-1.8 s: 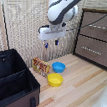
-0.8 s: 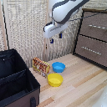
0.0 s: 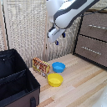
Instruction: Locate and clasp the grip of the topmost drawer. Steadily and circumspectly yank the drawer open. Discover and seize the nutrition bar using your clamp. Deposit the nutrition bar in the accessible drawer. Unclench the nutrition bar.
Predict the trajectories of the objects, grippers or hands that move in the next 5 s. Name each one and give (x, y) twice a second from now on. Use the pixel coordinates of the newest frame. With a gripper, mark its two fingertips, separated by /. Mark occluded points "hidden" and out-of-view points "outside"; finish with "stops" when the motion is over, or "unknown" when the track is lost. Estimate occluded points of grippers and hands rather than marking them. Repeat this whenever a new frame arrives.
gripper: (64, 37)/(58, 43) (65, 36)/(60, 44) (65, 34)/(61, 42) (66, 28)/(63, 37) (73, 23)/(70, 33) (80, 21)/(77, 31) (89, 19)/(86, 29) (94, 21)/(90, 31) (97, 22)/(94, 32) (98, 24)/(95, 34) (97, 25)/(96, 31)

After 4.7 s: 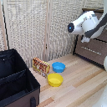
brown fabric drawer with silver handle: (98, 26) (98, 26) (96, 27) (93, 29) (90, 31) stops
gripper: (98, 25)/(95, 34) (97, 25)/(96, 28) (95, 26)/(95, 28) (88, 29)/(87, 31) (82, 33)/(82, 35) (81, 34)/(79, 39) (75, 30)/(73, 40) (73, 28)/(71, 38) (76, 29)/(73, 39) (74, 32)/(70, 41) (68, 32)/(63, 42)

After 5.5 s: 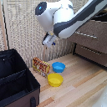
yellow and red nutrition bar box: (41, 67) (41, 67) (41, 67) (41, 67) (41, 67) (41, 67) (41, 67) (41, 67) (41, 67) (41, 67) (42, 59)
gripper: (60, 35)/(55, 43) (54, 40)/(49, 48) (48, 45)/(41, 51) (42, 47)/(35, 53) (38, 48)/(30, 52) (38, 50)/(30, 54) (39, 55)/(31, 59) (42, 59)/(35, 64) (42, 63)/(35, 67) (41, 64)/(37, 66) (40, 59)/(38, 60)

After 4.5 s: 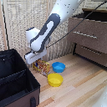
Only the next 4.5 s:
yellow and red nutrition bar box: (41, 67) (42, 59) (42, 49) (42, 35) (45, 23) (52, 15) (57, 7) (66, 1) (78, 0) (87, 0)
gripper: (41, 64)/(37, 66) (40, 59)/(38, 60) (40, 46)/(38, 47) (40, 33)/(38, 34) (42, 20)/(40, 22) (49, 13)/(46, 15) (54, 4)/(51, 5) outside outside outside

